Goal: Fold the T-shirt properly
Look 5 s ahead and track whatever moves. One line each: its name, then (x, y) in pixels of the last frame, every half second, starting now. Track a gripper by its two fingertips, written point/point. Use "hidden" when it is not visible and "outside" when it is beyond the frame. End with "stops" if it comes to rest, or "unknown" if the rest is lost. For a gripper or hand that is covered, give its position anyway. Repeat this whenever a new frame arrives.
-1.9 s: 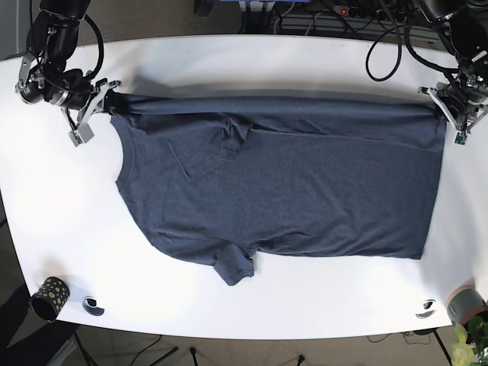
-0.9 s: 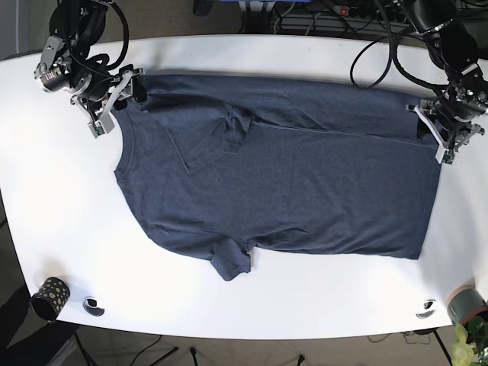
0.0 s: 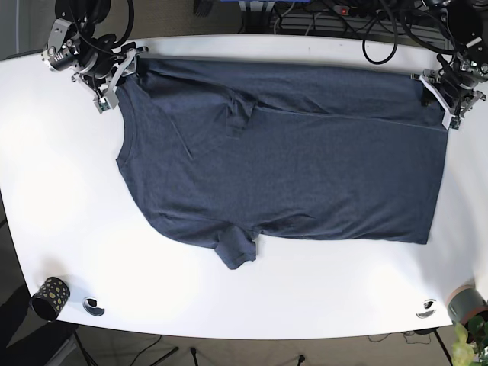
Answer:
navy blue T-shirt: (281, 154) (284, 136) stops
robot's left gripper: (439, 94)/(423, 89) (451, 79)/(434, 73) (465, 150)/(446, 146) (445, 181)/(427, 175) (437, 181)/(419, 176) (449, 181)/(431, 177) (469, 196)/(442, 199) (457, 193)/(434, 198) (433, 202)/(413, 204) (431, 203)/(430, 203) (440, 212)/(439, 212)
robot's right gripper: (140, 74)/(122, 79) (134, 84)/(115, 91) (136, 154)/(118, 157) (145, 213)/(130, 214) (168, 213)/(153, 214) (186, 214)/(172, 215) (180, 212)/(178, 212) (180, 211)/(178, 211) (180, 211)/(178, 211) (180, 219)/(179, 219) (158, 220)/(156, 221)

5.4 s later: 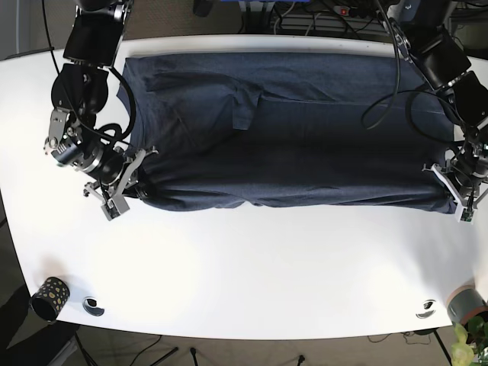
navy blue T-shirt: (287, 131) (287, 111) (284, 105) (286, 105) (288, 104) (290, 104) (290, 103) (291, 103) (292, 101) (291, 99) (285, 97)
robot's left gripper: (450, 198)/(449, 198) (449, 161)/(448, 161) (460, 138)/(441, 130) (475, 150)/(452, 140) (476, 167)/(452, 159) outside/(465, 148) (472, 135)/(451, 126) (453, 123)/(433, 113) (460, 126)/(440, 116) (486, 140)/(465, 133) (478, 142)/(457, 136)
robot's right gripper: (148, 195)/(146, 196) (148, 153)/(146, 154) (151, 121)/(149, 122) (156, 117)/(133, 127) (183, 149)/(162, 158) (202, 163)/(183, 171) (229, 160)/(215, 164) (219, 166)/(219, 166) (194, 136)/(193, 136) (187, 109)/(187, 109) (186, 84)/(166, 88)

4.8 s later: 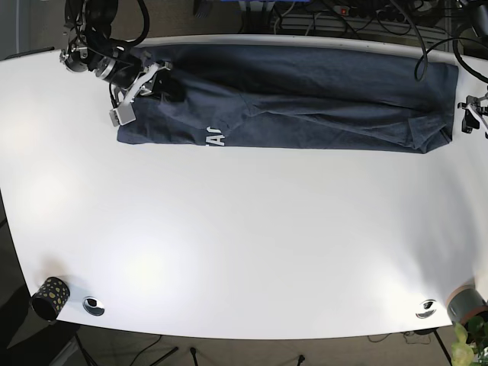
navy blue T-shirt: (287, 98) (285, 97) (285, 97) (285, 97) (285, 97) (285, 97) (286, 96) (283, 113) (278, 141) (274, 163) (274, 163)
robot's left gripper: (486, 140)/(467, 133) (440, 151)/(419, 144) (398, 145)/(377, 134) (456, 135)/(435, 125) outside/(469, 149) (458, 152)/(437, 145) (432, 114)/(415, 106) (439, 128)/(422, 121) (422, 172)/(405, 167) (453, 188)/(432, 186) (447, 162)/(427, 163)
robot's right gripper: (179, 98)/(176, 99) (184, 92)/(162, 99) (223, 97)/(205, 101) (224, 101)/(208, 104) (225, 102)/(207, 106) (227, 105)/(208, 112) (217, 94)/(195, 104) (195, 111)/(169, 123) (187, 175)/(163, 182) (178, 200)/(152, 209) (188, 184)/(161, 194)

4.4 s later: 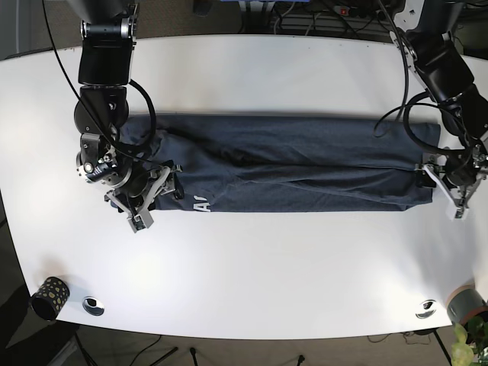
navy blue T-shirt: (274, 163) (274, 163) (274, 163) (263, 163) (243, 163) (223, 163) stops
robot's left gripper: (441, 188)/(419, 184) (448, 160)/(428, 161) (438, 170)/(419, 171) (413, 176)/(410, 176) (378, 186)/(376, 185) (294, 197)/(292, 195) (272, 188)/(257, 176) (262, 213)/(239, 189) (358, 200)/(333, 183) (336, 172)/(333, 170) (296, 163)/(294, 161)
robot's right gripper: (178, 196)/(152, 204) (187, 184)/(161, 194) (187, 181)/(161, 191) (188, 182)/(161, 192) (187, 178)/(161, 189) (188, 179)/(161, 189) (167, 189)/(140, 195) (141, 188)/(117, 190) (137, 182)/(113, 184) (143, 182)/(119, 183) (144, 181)/(120, 183)

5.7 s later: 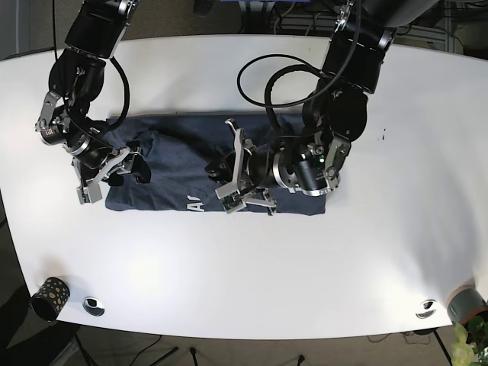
navy blue T-shirt: (220, 162) (220, 162) (220, 162) (220, 162) (220, 162) (220, 162) (220, 162) (221, 162) (225, 164) (230, 168) (233, 168)
robot's left gripper: (216, 178)/(214, 175) (292, 181)/(289, 178) (283, 164)/(281, 162) (214, 162)/(213, 159) (236, 197)/(233, 193) (303, 175)/(300, 173) (332, 191)/(329, 190) (331, 177)/(329, 176) (311, 173)/(309, 171) (302, 167)/(299, 166) (279, 161)/(277, 160)
robot's right gripper: (144, 181)/(120, 183) (144, 182)/(120, 183) (148, 182)/(124, 183) (147, 182)/(124, 183) (136, 191)/(113, 191) (97, 188)/(74, 174) (116, 175)/(96, 160) (149, 175)/(127, 165) (136, 174)/(135, 174) (144, 188)/(143, 187) (188, 190)/(186, 191)

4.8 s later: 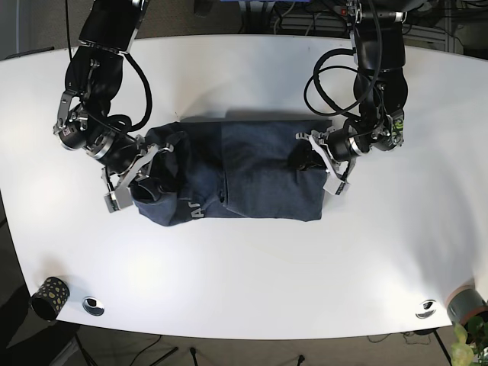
navy blue T-shirt: (233, 170) (235, 164) (232, 163) (231, 163) (231, 163) (231, 163) (231, 163) (231, 162) (235, 156) stops
robot's left gripper: (296, 165)/(294, 164) (260, 153)/(257, 152) (258, 154)/(256, 153) (295, 169)/(292, 167) (327, 167)/(324, 165) (284, 170)/(282, 168) (285, 167)/(283, 166) (284, 167)/(282, 166) (284, 167)/(281, 166) (279, 168)/(277, 167) (310, 181)/(308, 179)
robot's right gripper: (169, 190)/(167, 191) (225, 192)/(223, 193) (262, 164)/(236, 189) (231, 170)/(202, 189) (240, 151)/(214, 176) (248, 136)/(225, 161) (243, 148)/(242, 149) (250, 151)/(249, 152) (274, 124)/(273, 125) (280, 120)/(269, 131) (262, 171)/(238, 191)

